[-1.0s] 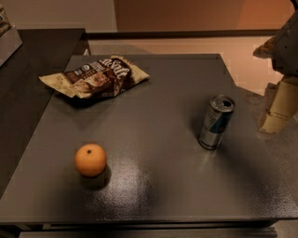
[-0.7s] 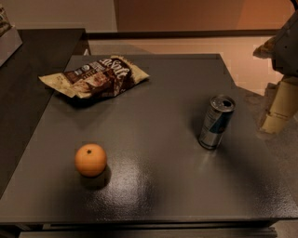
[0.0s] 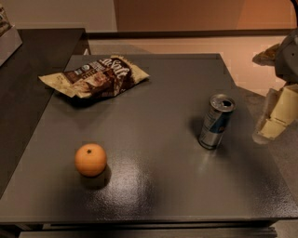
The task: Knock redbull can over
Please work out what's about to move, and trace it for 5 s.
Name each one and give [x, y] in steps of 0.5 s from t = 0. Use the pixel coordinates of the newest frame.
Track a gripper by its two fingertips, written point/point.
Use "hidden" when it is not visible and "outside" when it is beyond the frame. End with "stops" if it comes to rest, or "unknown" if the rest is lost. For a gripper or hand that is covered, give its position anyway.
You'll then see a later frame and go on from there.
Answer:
blue and silver Red Bull can: [217, 122] [217, 122] [217, 122] [217, 122] [217, 122] [217, 122] [216, 122] [216, 116] [217, 108] [216, 112] [215, 114]
robot gripper: [259, 140]/[253, 60] [245, 146]/[242, 68] [234, 149]/[234, 74] [226, 150]/[229, 78] [222, 148]/[228, 79] [216, 144]/[223, 84] [208, 133]/[213, 96] [207, 122]/[212, 98] [206, 112]/[212, 94] [206, 117]/[211, 99] [205, 120]/[209, 101]

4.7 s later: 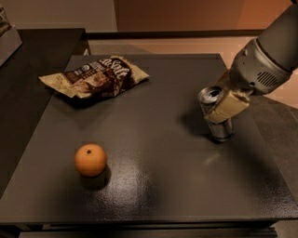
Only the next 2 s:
blue and silver Red Bull can: [216, 114] [214, 114] [213, 114] [210, 124] [207, 133]
robot gripper: [206, 119]/[210, 100] [204, 120]/[208, 102] [202, 121]/[205, 103] [202, 132]/[203, 110] [202, 144]/[201, 117]

